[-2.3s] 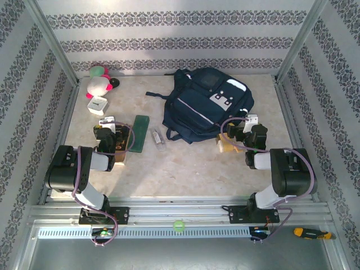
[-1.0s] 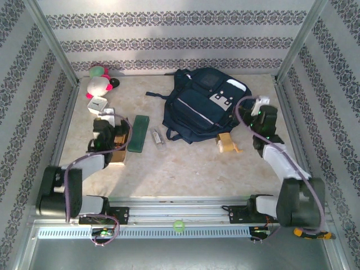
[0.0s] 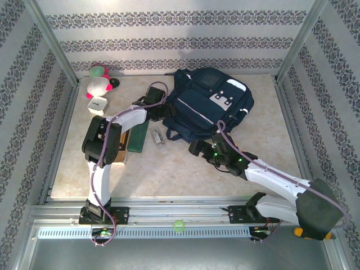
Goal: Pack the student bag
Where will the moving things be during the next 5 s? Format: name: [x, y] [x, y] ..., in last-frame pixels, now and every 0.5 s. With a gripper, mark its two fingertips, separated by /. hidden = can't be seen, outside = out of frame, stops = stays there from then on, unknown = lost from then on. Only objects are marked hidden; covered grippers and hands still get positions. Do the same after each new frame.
navy blue backpack: [206, 105] [198, 114] [189, 124] [184, 131] [184, 134] [184, 137] [184, 133] [183, 132] [182, 134] [181, 136] [181, 139]
green pencil case: [138, 134] [137, 134] [135, 133] [134, 134] [133, 134] [132, 135] stops
small clear plastic case: [158, 138] hidden hidden hidden hidden [141, 157] [141, 157] [141, 157] [141, 158] [141, 158] hidden
yellow crank pencil sharpener: hidden hidden hidden [233, 140] [235, 138] [236, 136] [237, 135] [237, 134] [237, 134] [238, 133] hidden
robot's left gripper: [163, 115]/[172, 112] [170, 120]/[170, 120] [160, 145]/[161, 145] [150, 159]/[150, 159] [143, 156]/[155, 155] [161, 144]/[166, 158] [178, 146]/[178, 149] [179, 129]/[179, 130] [177, 134]/[177, 134] [175, 137]/[175, 137] [174, 138]/[174, 138]
robot's right gripper: [191, 147]/[206, 155] [206, 138]/[217, 150] [216, 132]/[226, 144] [214, 130]/[224, 142] [218, 121]/[229, 131] [207, 145]/[219, 152] [207, 145]/[218, 153] [211, 142]/[223, 149] [210, 139]/[221, 148] [217, 129]/[227, 140] [223, 118]/[231, 128]

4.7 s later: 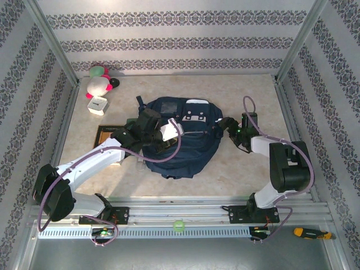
navy blue backpack: [181, 137] [182, 140] [182, 141] [182, 141] [182, 141] [180, 140] [177, 137] [174, 134] [170, 133] stops
robot's left gripper: [176, 138]/[176, 138] [174, 140]/[174, 140] [174, 142]/[174, 142] [174, 142]/[175, 142] [175, 144]/[175, 144] [174, 136]/[180, 150] [188, 138]/[194, 156] [182, 139]/[182, 140] [167, 127]/[168, 128] [167, 126]/[167, 127] [167, 123]/[168, 124]
robot's right gripper: [222, 123]/[231, 134] [221, 118]/[229, 126] [211, 145]/[218, 154] [204, 149]/[212, 159] [202, 139]/[207, 148] [199, 143]/[200, 144] [197, 140]/[198, 141] [210, 128]/[215, 133] [209, 140]/[218, 138] [202, 136]/[205, 134] [201, 137]/[201, 137]

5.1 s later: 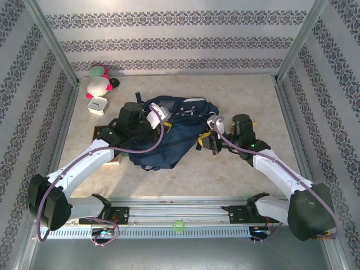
navy blue backpack: [170, 131] [177, 129] [182, 129] [183, 130] [183, 128] [183, 128] [183, 128] [183, 128] [187, 129] stops
robot's left gripper: [169, 123]/[170, 124] [184, 123]/[185, 124] [193, 122]/[194, 123] [193, 126]/[194, 127] [189, 124]/[193, 131] [180, 140]/[187, 144] [183, 148]/[190, 149] [189, 148]/[189, 148] [167, 153]/[167, 153] [157, 159]/[157, 159] [161, 163]/[161, 163]
robot's right gripper: [198, 140]/[198, 140] [190, 148]/[190, 148] [189, 150]/[196, 150] [201, 131]/[209, 140] [201, 129]/[201, 129] [198, 129]/[198, 129] [196, 129]/[196, 129] [196, 129]/[196, 129] [207, 125]/[207, 125] [208, 125]/[210, 131] [196, 141]/[207, 136]

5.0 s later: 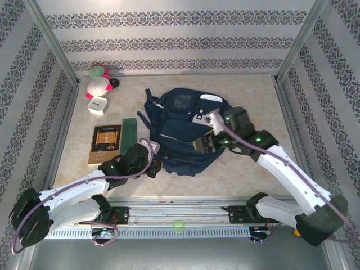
navy blue backpack: [188, 130] [190, 131] [190, 132] [192, 134] stops
robot's left gripper: [161, 163]/[161, 163] [161, 164]/[161, 164] [156, 158]/[156, 158] [143, 146]/[143, 146] [149, 134]/[156, 134] [150, 154]/[157, 153] [158, 150]/[163, 147] [162, 145]/[162, 145] [150, 145]/[150, 145] [150, 137]/[151, 136] [130, 128]/[141, 130]
robot's right gripper: [195, 142]/[206, 136] [173, 165]/[176, 153] [173, 157]/[173, 157] [191, 153]/[191, 153] [194, 156]/[194, 156] [193, 154]/[193, 154] [193, 154]/[193, 154] [193, 154]/[193, 154] [195, 156]/[195, 156] [196, 154]/[196, 154] [185, 148]/[185, 148]

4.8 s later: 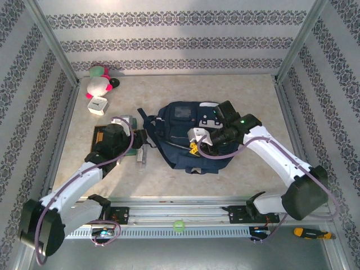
orange and black book: [106, 145] [106, 145] [106, 145] [107, 145] [109, 145] [111, 146] [112, 145] [115, 143] [113, 141] [112, 139] [116, 114]
green pencil case: [129, 137] [129, 137] [129, 137] [130, 137] [132, 136] [134, 134] [134, 134] [137, 132] stops
robot's left gripper: [135, 131]/[144, 131] [126, 131]/[139, 132] [99, 141]/[113, 135] [90, 146]/[102, 137] [91, 146]/[103, 138] [97, 149]/[107, 141] [95, 152]/[106, 144] [101, 149]/[109, 143] [107, 144]/[113, 137] [102, 142]/[104, 141] [100, 123]/[101, 123]
robot's right gripper: [191, 152]/[191, 152] [185, 151]/[184, 146] [160, 154]/[166, 143] [118, 145]/[130, 146] [108, 156]/[119, 157] [119, 156]/[130, 157] [125, 155]/[132, 155] [128, 154]/[134, 154] [128, 153]/[133, 153] [125, 150]/[134, 151] [130, 131]/[145, 132]

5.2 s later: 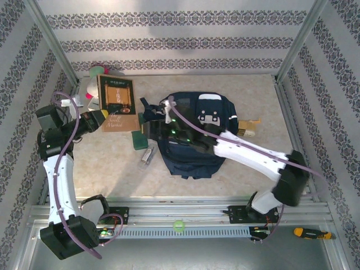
orange and black book: [118, 103] [125, 91] [139, 101] [159, 107] [178, 104] [181, 102] [181, 105] [180, 127] [179, 148] [184, 141] [183, 130]
robot's left gripper: [105, 113]/[106, 112] [110, 101]/[110, 101] [114, 107]/[115, 108] [145, 116]/[145, 117] [155, 109]/[155, 110] [159, 108]/[159, 109] [159, 109]/[159, 112] [152, 116]/[160, 135] [169, 133]/[171, 154] [169, 140]/[169, 143] [168, 130]/[169, 133]
robot's right gripper: [144, 127]/[160, 125] [162, 115]/[177, 107] [161, 107]/[177, 103] [174, 112]/[186, 106] [184, 118]/[189, 107] [187, 126]/[186, 115] [188, 113]/[188, 113] [197, 138]/[198, 136] [194, 151]/[194, 149] [200, 143]/[206, 126] [208, 129]/[217, 113]

